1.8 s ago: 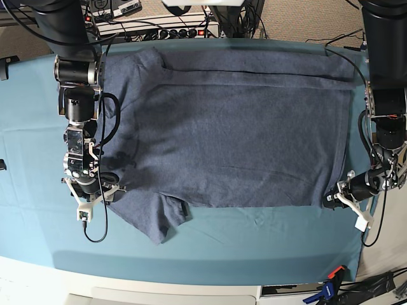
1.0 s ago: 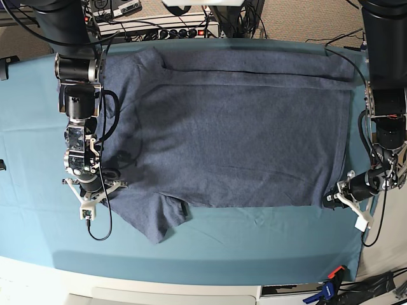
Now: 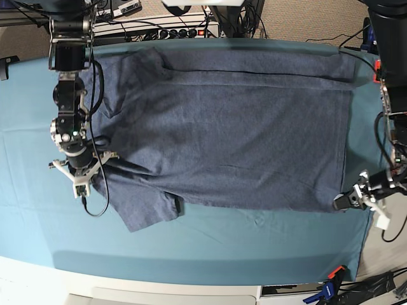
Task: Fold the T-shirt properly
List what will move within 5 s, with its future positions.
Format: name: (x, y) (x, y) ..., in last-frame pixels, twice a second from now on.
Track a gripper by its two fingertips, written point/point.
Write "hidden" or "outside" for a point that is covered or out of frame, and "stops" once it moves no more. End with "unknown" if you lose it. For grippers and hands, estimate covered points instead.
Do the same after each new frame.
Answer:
blue-gray T-shirt: (218, 133) (218, 125) (218, 118) (216, 111) (211, 105) (205, 101) (210, 102) (215, 105) stops
robot's left gripper: (337, 208)/(337, 209) (363, 204)/(362, 205) (361, 174)/(361, 174) (367, 158)/(367, 159) (364, 138)/(363, 138) (353, 131)/(353, 131) (367, 150)/(366, 150) (380, 153)/(380, 153) stops
robot's right gripper: (94, 177)/(92, 177) (91, 180)/(90, 181) (90, 167)/(89, 167) (90, 149)/(89, 149) (92, 133)/(90, 133) (67, 121)/(66, 122) (71, 122)/(70, 123) (69, 131)/(69, 131) (100, 141)/(83, 144) (141, 140)/(125, 142) (143, 136)/(129, 134)

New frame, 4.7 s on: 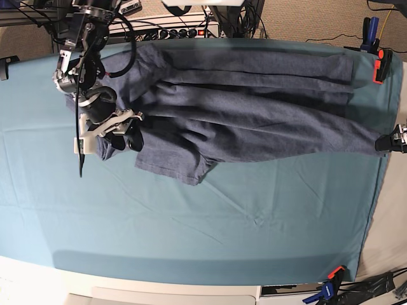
blue-gray T-shirt: (214, 105) (214, 105) (214, 105) (215, 112) (216, 114) (216, 123) (217, 129) (219, 128) (225, 113) stops
robot's left gripper: (380, 151)/(379, 151) (380, 151)/(379, 151) (380, 151)/(380, 151) (380, 152)/(379, 152) (379, 152)/(379, 152) (378, 169)/(377, 169) (382, 192)/(381, 192) (382, 190)/(382, 190) (384, 189)/(384, 189) stops
robot's right gripper: (143, 142)/(128, 142) (146, 134)/(133, 132) (155, 133)/(154, 133) (115, 174)/(114, 174) (102, 181)/(101, 181) (80, 181)/(79, 181) (65, 197)/(64, 197) (51, 190)/(50, 190) (61, 183)/(60, 183) (163, 141)/(148, 148) (222, 103)/(211, 118)

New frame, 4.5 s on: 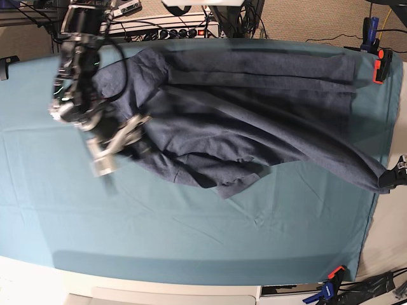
blue-gray T-shirt: (225, 113) (225, 113) (225, 113) (225, 113) (224, 114) (224, 114) (223, 116) (222, 117) (220, 120) (223, 126) (224, 128)
robot's right gripper: (154, 147)/(140, 153) (221, 102)/(210, 117) (212, 164)/(196, 176) (189, 161)/(173, 173) (200, 181)/(184, 196) (194, 183)/(178, 196) (198, 179)/(183, 191) (169, 197)/(169, 197) (143, 192)/(143, 192) (105, 207)/(105, 207) (96, 215)/(95, 215)

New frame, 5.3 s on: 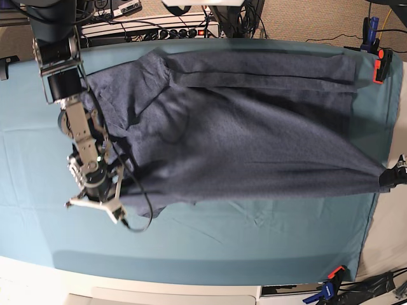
blue-gray T-shirt: (224, 127) (220, 118) (217, 109) (215, 102) (213, 99) (210, 96) stops
robot's left gripper: (385, 186)/(385, 186) (378, 159)/(377, 159) (376, 154)/(376, 154) (362, 133)/(362, 132) (359, 115)/(359, 115) (360, 106)/(360, 106) (357, 94)/(356, 94) (356, 96)/(350, 93) (366, 102)/(357, 97) (376, 103)/(366, 101) (363, 102)/(353, 101)
robot's right gripper: (101, 197)/(100, 198) (113, 171)/(112, 172) (90, 145)/(89, 145) (93, 136)/(92, 136) (81, 112)/(81, 112) (82, 101)/(81, 101) (84, 90)/(83, 90) (86, 89)/(79, 92) (98, 110)/(83, 114) (109, 115)/(93, 118) (109, 116)/(93, 119)

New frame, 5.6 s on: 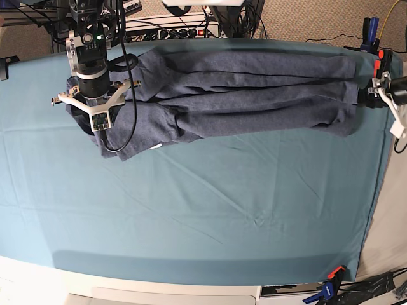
blue-gray T-shirt: (209, 95) (208, 95) (207, 95) (206, 96) (195, 97) (173, 98) (169, 99) stops
robot's left gripper: (365, 106)/(355, 105) (349, 102)/(340, 102) (332, 97)/(326, 97) (332, 96)/(331, 96) (296, 107)/(295, 105) (223, 98)/(222, 96) (198, 102)/(197, 100) (237, 112)/(236, 111) (220, 113)/(219, 111) (201, 100)/(197, 91) (177, 116)/(173, 106)
robot's right gripper: (109, 116)/(93, 120) (109, 116)/(93, 120) (109, 116)/(93, 119) (109, 116)/(93, 119) (102, 118)/(86, 120) (98, 119)/(82, 121) (64, 121)/(49, 120) (62, 120)/(47, 120) (66, 120)/(51, 120) stops

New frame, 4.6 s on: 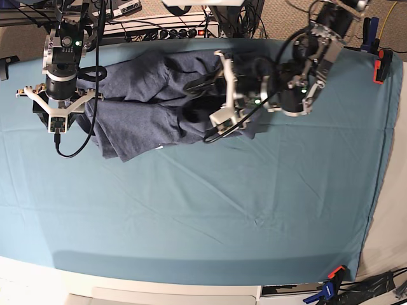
robot's left gripper: (191, 103)/(187, 94) (171, 119)/(166, 110) (224, 162)/(217, 155) (259, 133)/(252, 127) (261, 117)/(254, 111) (261, 113)/(254, 106) stops
robot's right gripper: (66, 120)/(51, 120) (66, 121)/(51, 121) (66, 121)/(51, 120) (77, 137)/(61, 134) (108, 143)/(95, 142) (57, 125)/(46, 119) (64, 130)/(49, 124) (87, 140)/(69, 136) (110, 126)/(97, 122) (114, 116)/(100, 114) (112, 106)/(96, 106)

